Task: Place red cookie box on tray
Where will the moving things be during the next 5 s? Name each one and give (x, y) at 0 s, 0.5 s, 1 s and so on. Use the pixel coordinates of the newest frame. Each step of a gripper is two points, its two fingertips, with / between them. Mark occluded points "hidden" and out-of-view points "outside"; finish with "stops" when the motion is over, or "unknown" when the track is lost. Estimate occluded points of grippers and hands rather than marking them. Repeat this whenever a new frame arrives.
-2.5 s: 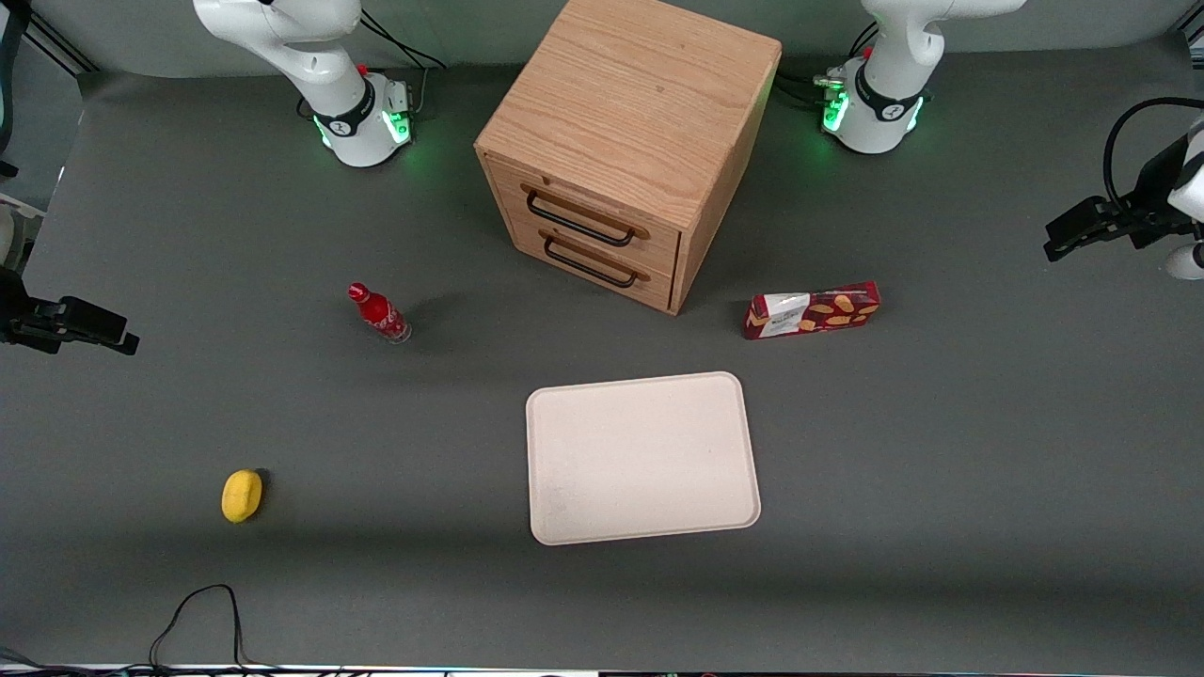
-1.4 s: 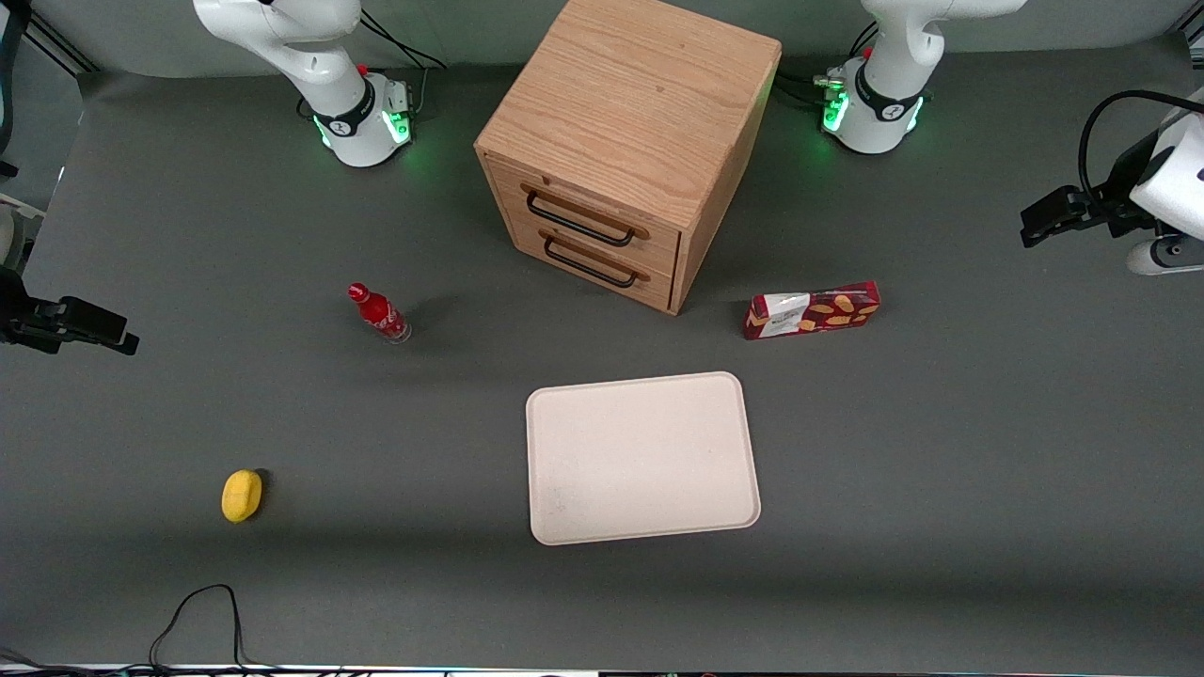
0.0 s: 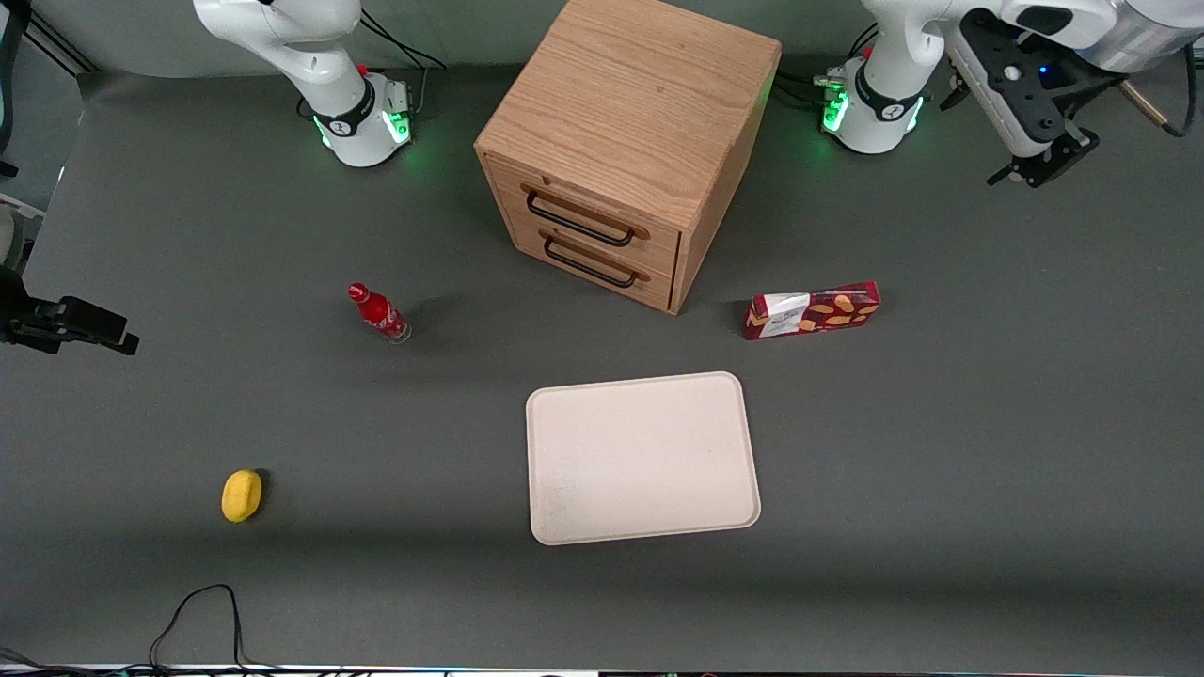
red cookie box: (813, 310) (813, 310) (813, 310) (813, 310) (813, 310) (813, 310) (813, 310) (833, 302) (858, 291) (901, 273) (968, 242)
gripper: (946, 111)/(990, 179) (925, 128)/(961, 196) (885, 196)/(913, 255) (840, 241)/(861, 292) (815, 266)/(833, 312) (806, 276)/(822, 320) (806, 287)/(817, 323) (810, 307)/(811, 309) (817, 305)/(818, 306) (898, 266)/(898, 268) (961, 233)/(963, 236)

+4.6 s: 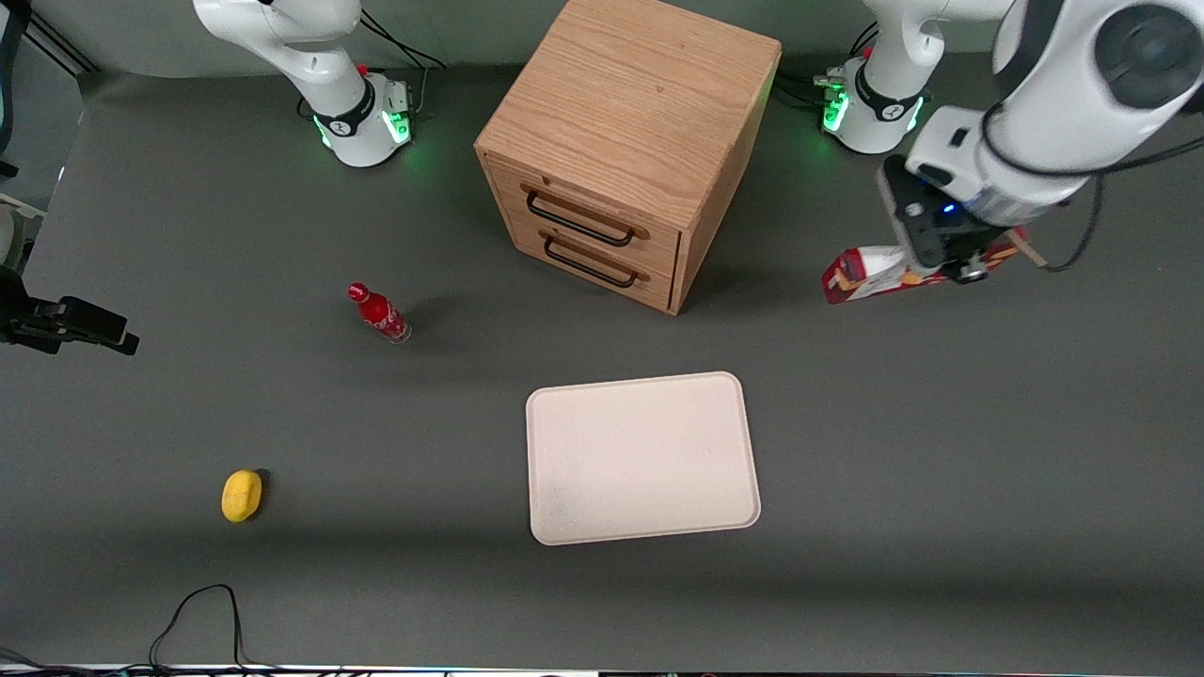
red cookie box: (926, 263) (962, 249) (912, 292) (818, 358) (726, 423) (710, 438) stops
gripper: (920, 257)/(921, 259) (958, 237)/(960, 239) (899, 284)/(902, 286) (777, 366)/(779, 367) (726, 425)/(729, 425) (708, 440)/(710, 440) (720, 442)/(722, 442) (716, 444)/(723, 443) (695, 448)/(742, 441) (695, 449)/(748, 441) (745, 399)/(808, 391)

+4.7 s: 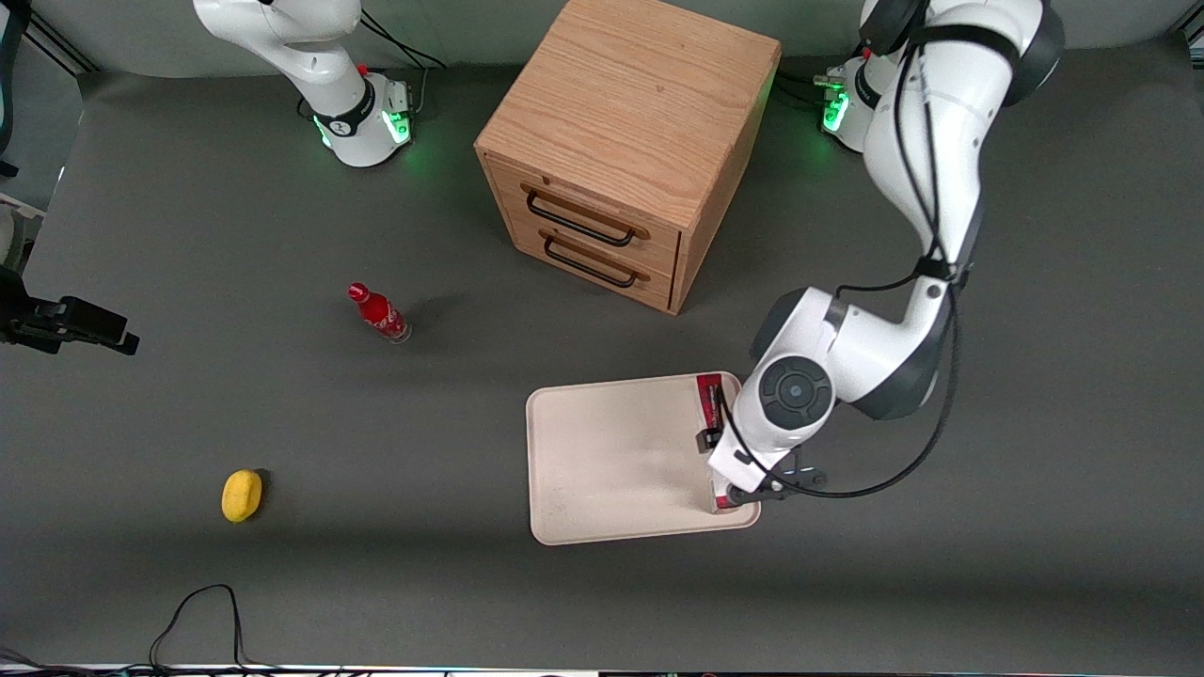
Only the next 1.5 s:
gripper: (716, 445)/(771, 435) (790, 363)/(857, 358) (972, 263)/(1047, 255) (1060, 236)/(1140, 227)

